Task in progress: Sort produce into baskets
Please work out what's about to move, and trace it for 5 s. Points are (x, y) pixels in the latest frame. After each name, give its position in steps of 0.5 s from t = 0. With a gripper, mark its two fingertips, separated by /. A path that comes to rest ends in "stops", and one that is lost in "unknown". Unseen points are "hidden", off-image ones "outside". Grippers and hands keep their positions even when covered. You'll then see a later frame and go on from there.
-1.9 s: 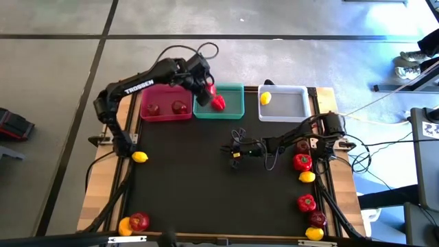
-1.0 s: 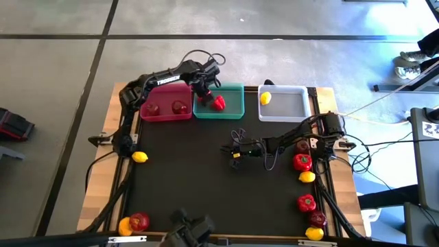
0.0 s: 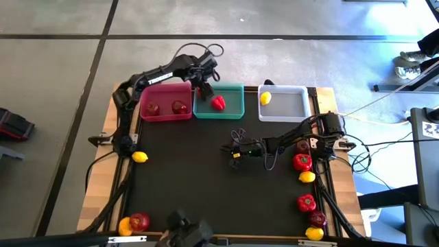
yellow lemon: (140, 157) (140, 157) (140, 157) (140, 157) (140, 157) (140, 157) (140, 157) (140, 157) (140, 156) (150, 153) (181, 150)
left gripper: (197, 86)/(212, 95) (199, 93)/(209, 105) (189, 113)/(193, 127) (176, 133)/(176, 148) (167, 139)/(165, 155) (157, 143)/(156, 160) (148, 147)/(149, 164) (141, 149)/(144, 165) (139, 149)/(142, 163) (150, 147)/(151, 159) (182, 144)/(181, 156)

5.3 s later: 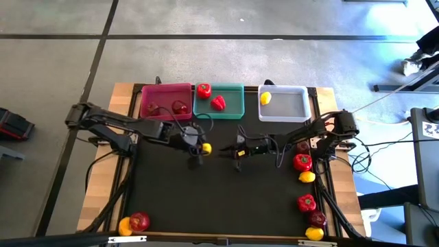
yellow lemon: (205, 149) (218, 148) (220, 147) (225, 142) (244, 119) (260, 102) (268, 98) (267, 101) (266, 105) (266, 108) (267, 110)
left gripper: (208, 143)/(206, 155) (221, 143)/(219, 154) (219, 141)/(217, 155) (217, 139)/(215, 155) (214, 137)/(215, 153) (212, 136)/(215, 151) (212, 136)/(216, 151) (212, 136)/(216, 151) (212, 137)/(216, 152) (210, 140)/(213, 155) (208, 143)/(211, 158)
right gripper: (219, 150)/(219, 156) (219, 142)/(217, 157) (219, 142)/(218, 155) (222, 137)/(221, 148) (241, 113)/(238, 125) (258, 96)/(254, 107) (268, 93)/(263, 103) (267, 97)/(262, 107) (263, 102)/(259, 113) (256, 112)/(252, 125) (249, 122)/(244, 136)

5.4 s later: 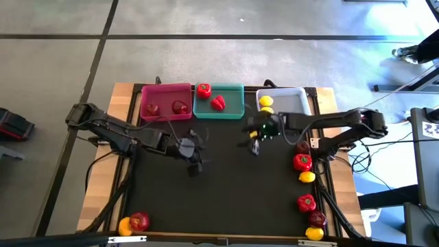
red-yellow apple: (139, 222) (139, 222) (139, 222) (139, 222) (139, 222) (140, 221) (144, 219) (148, 217) (152, 215) stops
left gripper: (206, 146)/(209, 161) (192, 169)/(185, 182) (178, 188)/(166, 197) (161, 203)/(146, 210) (151, 213)/(135, 220) (149, 215)/(133, 225) (150, 212)/(134, 224) (151, 210)/(136, 222) (153, 207)/(139, 220) (156, 204)/(143, 220) (159, 205)/(145, 220)
right gripper: (243, 130)/(238, 145) (232, 143)/(231, 158) (230, 144)/(230, 159) (232, 145)/(231, 160) (234, 146)/(232, 160) stops

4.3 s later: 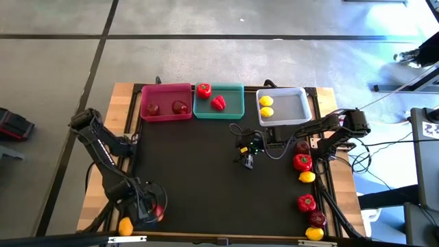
red-yellow apple: (154, 213) (154, 213) (154, 212) (155, 214) (155, 214) (154, 214) (155, 213) (156, 212) hidden hidden (184, 117)
left gripper: (155, 204)/(142, 220) (158, 204)/(145, 220) (159, 205)/(146, 220) (160, 207)/(147, 222) (160, 207)/(147, 222) (160, 207)/(147, 222) (160, 206)/(148, 220) (161, 205)/(149, 219) (169, 183)/(161, 197) (180, 156)/(175, 170) (183, 123)/(184, 138)

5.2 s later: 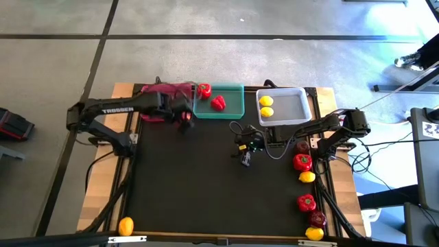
red-yellow apple: (184, 117) (182, 89) (185, 88) (186, 89) (186, 89) (188, 90) (189, 92) stops
left gripper: (183, 110)/(187, 125) (178, 82)/(188, 95) (180, 82)/(191, 94) (181, 83)/(192, 95) (181, 84)/(193, 95) (182, 84)/(195, 97) (182, 86)/(198, 98) (182, 86)/(198, 98) (182, 86)/(198, 98) (185, 87)/(199, 99) (194, 98)/(203, 111)

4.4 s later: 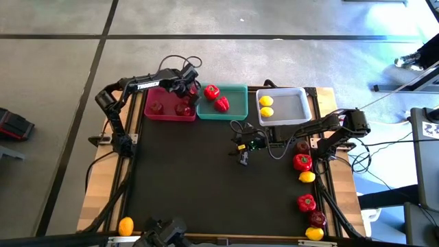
left gripper: (183, 84)/(198, 97) (192, 96)/(202, 109) (202, 107)/(207, 120) (212, 126)/(215, 140) (214, 130)/(219, 145) stops
right gripper: (230, 140)/(228, 154) (239, 144)/(236, 158) (247, 148)/(245, 162) (265, 156)/(265, 171) (284, 154)/(287, 169) (295, 148)/(300, 163) (297, 144)/(301, 160) stops

